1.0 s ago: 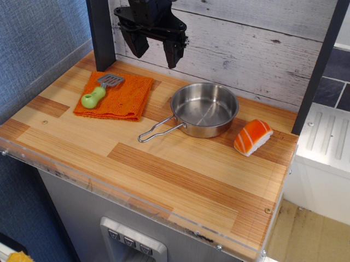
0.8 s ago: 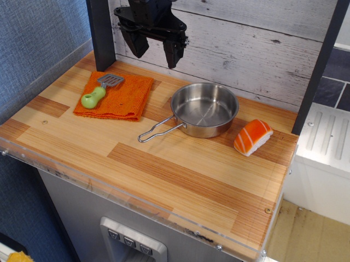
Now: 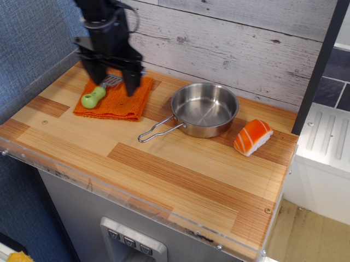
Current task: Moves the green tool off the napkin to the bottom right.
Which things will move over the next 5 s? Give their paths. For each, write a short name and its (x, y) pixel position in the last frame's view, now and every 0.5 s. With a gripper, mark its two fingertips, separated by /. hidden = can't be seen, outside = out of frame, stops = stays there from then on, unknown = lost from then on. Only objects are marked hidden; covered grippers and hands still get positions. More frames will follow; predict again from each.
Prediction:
green-handled gray spatula: (101, 91) (101, 91) (101, 91) (100, 91) (97, 81) (96, 64) (122, 75) (155, 111) (183, 158) (187, 169) (188, 171)
black robot gripper: (98, 84)/(130, 96) (74, 85)/(106, 95) (68, 96)/(100, 105) (75, 102)/(97, 108) (74, 98)/(92, 102) (72, 83)/(91, 87) (98, 96)/(118, 100) (128, 130)/(149, 139) (154, 174)/(173, 187) (154, 183)/(177, 198) (149, 166)/(178, 184)

